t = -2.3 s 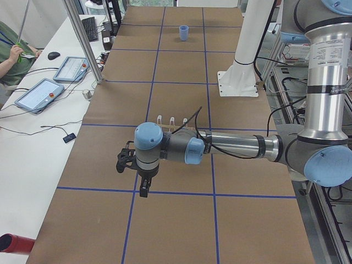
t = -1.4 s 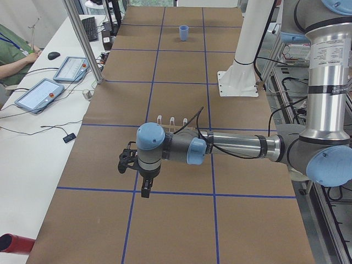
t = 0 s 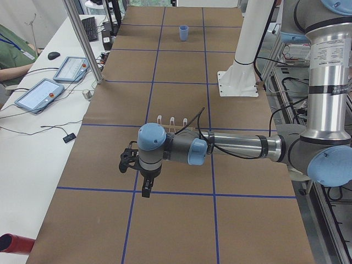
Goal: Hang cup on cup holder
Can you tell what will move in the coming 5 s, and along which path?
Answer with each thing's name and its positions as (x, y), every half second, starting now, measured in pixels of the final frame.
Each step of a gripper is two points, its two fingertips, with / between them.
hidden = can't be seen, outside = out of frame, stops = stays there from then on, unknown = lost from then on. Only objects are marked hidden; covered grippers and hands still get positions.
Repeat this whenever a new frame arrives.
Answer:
light blue cup: (184, 33) (184, 33) (184, 33) (184, 33) (184, 33) (184, 33) (179, 32) (169, 30) (170, 28) (173, 27) (176, 25)
robot's left gripper: (148, 193)/(153, 174) (148, 194)/(153, 175) (149, 195)/(154, 175) (149, 195)/(154, 175) (149, 195)/(154, 175) (149, 195)/(154, 175) (148, 194)/(153, 174) (133, 173)/(140, 155) (127, 134)/(132, 117) (141, 97)/(142, 80) (156, 67)/(154, 50)
robot's right gripper: (173, 6)/(172, 4) (179, 16)/(177, 12) (183, 22)/(180, 18) (185, 26)/(182, 22) (186, 28)/(183, 24) (185, 30)/(183, 28) (182, 29)/(182, 28) (170, 27)/(170, 27) (165, 25)/(165, 25) (169, 29)/(169, 30) (178, 28)/(178, 29)

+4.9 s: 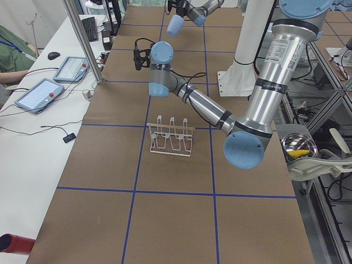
light blue cup: (175, 26) (181, 22) (187, 19) (191, 16) (192, 16) (193, 15) (194, 15) (195, 15) (196, 14) (190, 21) (177, 33)
robot's left gripper: (154, 72)/(153, 54) (164, 51)/(160, 34) (174, 37)/(169, 21) (186, 31)/(179, 17) (187, 31)/(180, 16) (190, 30)/(183, 16) (192, 29)/(185, 15) (193, 28)/(186, 15) (193, 26)/(188, 16) (191, 26)/(186, 15) (177, 31)/(173, 20)
robot's right gripper: (177, 29)/(177, 29) (182, 25)/(182, 26) (186, 23)/(186, 24) (192, 23)/(192, 24) (193, 23)/(193, 23) (193, 23)/(193, 23) (193, 23)/(193, 23) (193, 23)/(193, 24) (194, 16)/(192, 26) (191, 14)/(189, 27) (181, 14)/(180, 25)

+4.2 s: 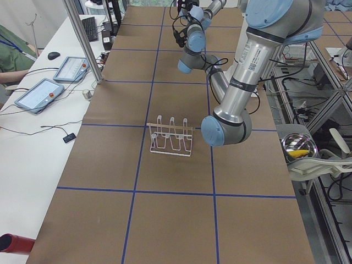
light blue cup: (196, 14) (184, 26) (171, 38) (159, 55) (147, 75) (145, 88) (149, 97) (154, 105) (157, 109) (158, 114) (160, 118)
robot's left gripper: (194, 26)/(189, 16) (186, 27)/(182, 16) (170, 39)/(167, 28) (152, 58)/(150, 45) (141, 79)/(142, 67) (140, 89)/(142, 78) (146, 97)/(149, 88) (151, 104)/(153, 95) (153, 107)/(156, 98) (154, 111)/(157, 102) (155, 117)/(158, 109)
robot's right gripper: (194, 13)/(192, 27) (188, 15)/(187, 27) (171, 13)/(170, 22) (156, 4)/(155, 8) (155, 2)/outside (160, 5)/(159, 0) (167, 7)/(165, 3) (170, 8)/(169, 4) stops

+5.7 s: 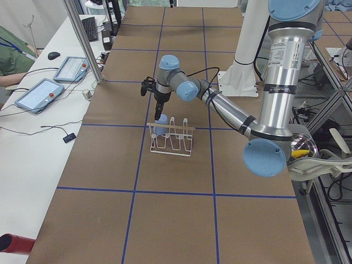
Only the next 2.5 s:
robot's left gripper: (157, 120)/(160, 108) (153, 135)/(158, 122) (155, 168)/(159, 151) (158, 187)/(158, 168) (155, 188)/(156, 168) (154, 189)/(155, 170)

